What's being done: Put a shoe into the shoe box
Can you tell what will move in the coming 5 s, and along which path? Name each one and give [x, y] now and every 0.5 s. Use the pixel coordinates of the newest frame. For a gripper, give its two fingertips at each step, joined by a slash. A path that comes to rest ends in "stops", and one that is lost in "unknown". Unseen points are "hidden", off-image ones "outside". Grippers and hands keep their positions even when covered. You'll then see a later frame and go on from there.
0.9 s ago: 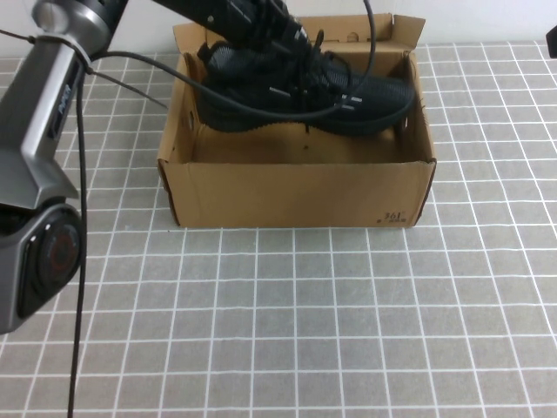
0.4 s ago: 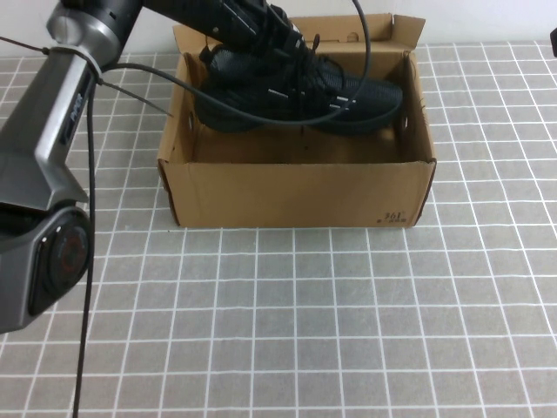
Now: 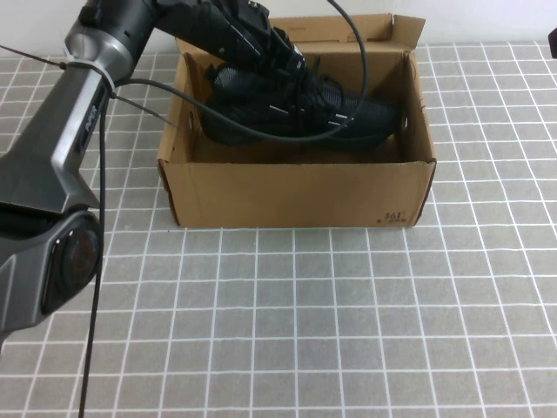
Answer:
black sneaker: [298, 110] [296, 116] [297, 110] [298, 106] [302, 115] [308, 129] stops
robot's left gripper: [298, 61]/[298, 61] [293, 64]/[293, 64] [288, 42]/[289, 42] [295, 52]/[295, 52] [305, 59]/[305, 59] [297, 67]/[320, 81] outside/[324, 16] outside outside outside outside
robot's right gripper: outside outside [551, 55]/[551, 55] [551, 55]/[551, 55] [540, 68]/[540, 68] [539, 73]/[539, 73] [537, 78]/[537, 78] outside outside outside outside

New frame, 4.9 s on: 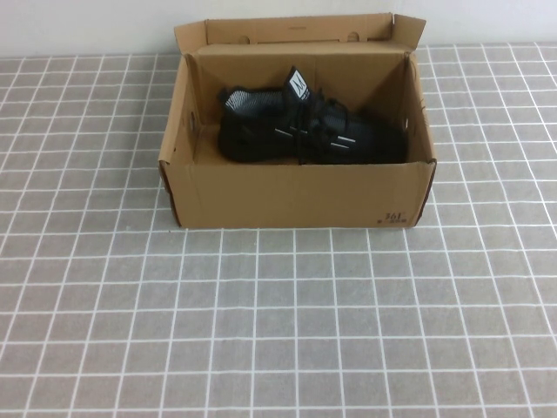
robot's left gripper: outside [33, 362]/[33, 362] [53, 401]/[53, 401] [53, 402]/[53, 402] [53, 402]/[53, 402] [53, 402]/[53, 402] [53, 402]/[53, 402] [53, 402]/[53, 402] [53, 402]/[53, 402] [53, 402]/[53, 402] [35, 384]/[35, 384]

